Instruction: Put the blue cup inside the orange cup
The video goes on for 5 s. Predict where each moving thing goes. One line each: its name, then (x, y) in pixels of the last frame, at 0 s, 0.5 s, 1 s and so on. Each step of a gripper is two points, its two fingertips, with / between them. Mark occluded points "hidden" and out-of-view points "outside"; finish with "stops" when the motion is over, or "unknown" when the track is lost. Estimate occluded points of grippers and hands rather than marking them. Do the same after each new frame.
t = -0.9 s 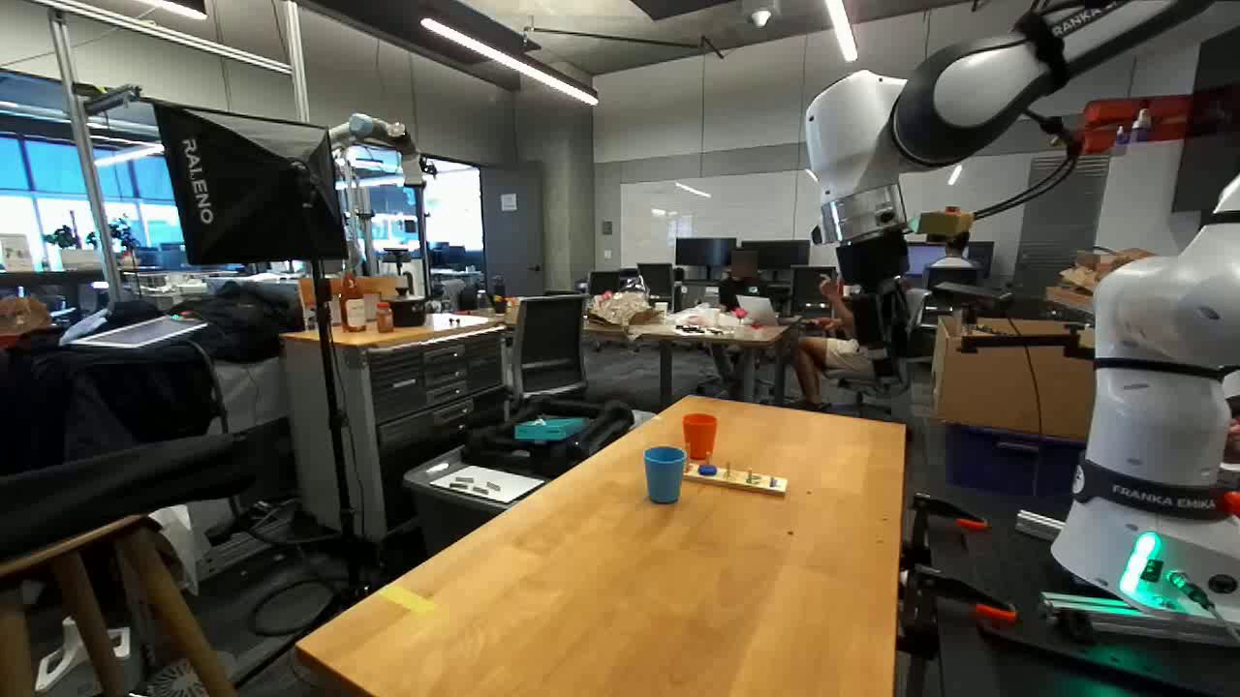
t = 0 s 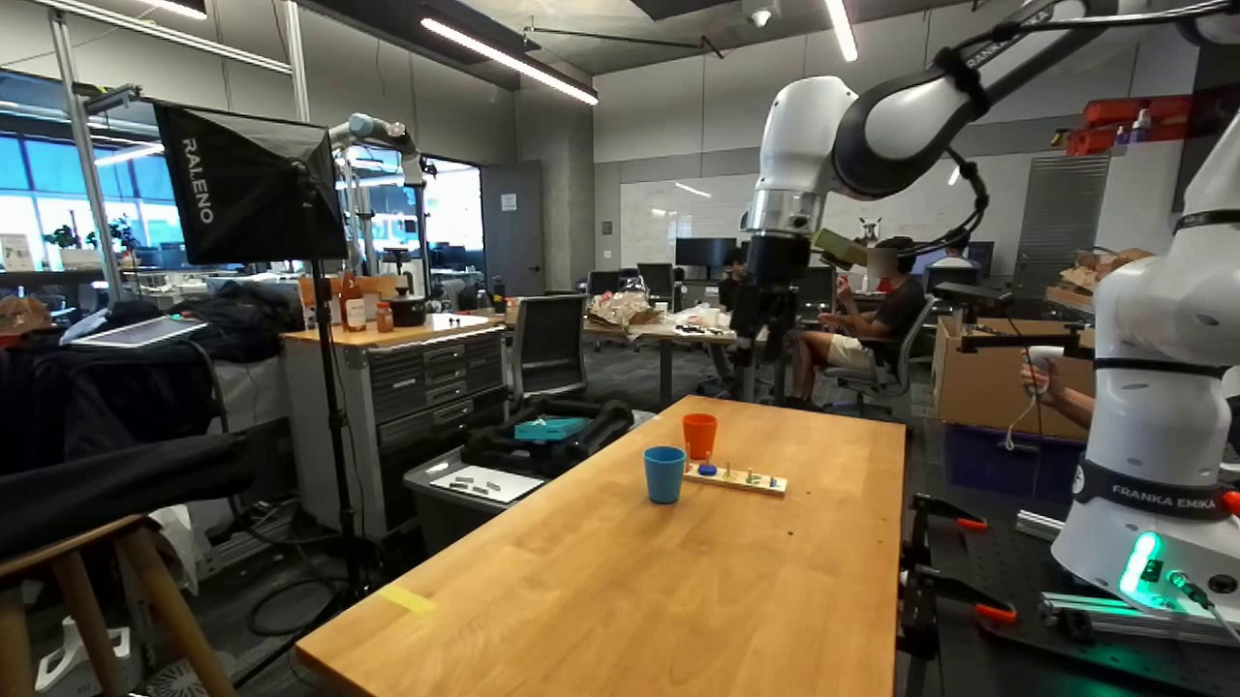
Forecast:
blue cup: (665, 474) (665, 474) (665, 474) (665, 474) (665, 474) (665, 474) (670, 476) (667, 471) (626, 413) (640, 368) (683, 365)
gripper: (771, 360)/(745, 367) (659, 387)/(628, 392) (635, 423)/(604, 436) (642, 439)/(612, 457) (657, 443)/(629, 464) (668, 458)/(639, 480) (662, 474)/(650, 484) (653, 467)/(651, 468) (611, 409)/(609, 410) (622, 357)/(619, 357) (668, 359)/(667, 359)

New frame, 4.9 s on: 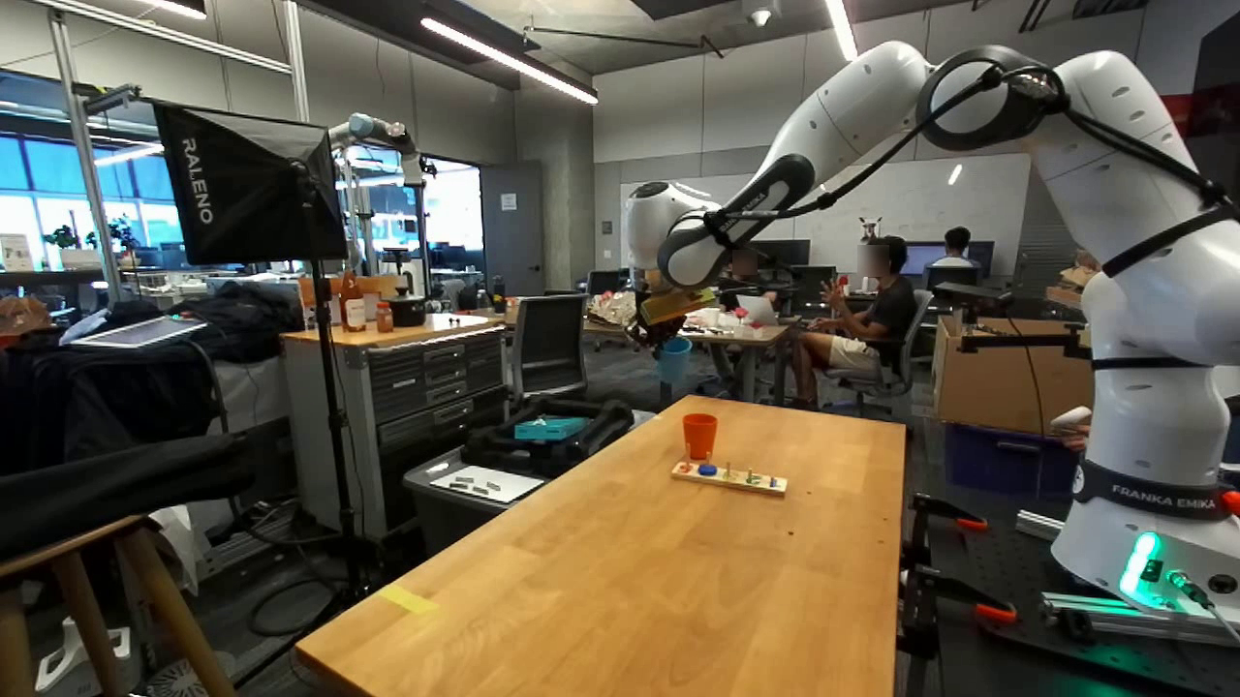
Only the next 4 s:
blue cup: (674, 360) (708, 378) (710, 385) (704, 389) (699, 410) (699, 425) stops
gripper: (657, 356)/(655, 356) (693, 375)/(691, 376) (700, 388)/(699, 388) (686, 387)/(684, 387) (688, 388)/(684, 390) (694, 384)/(669, 391) (669, 364)/(627, 369) (653, 319)/(616, 321) (642, 295)/(614, 294)

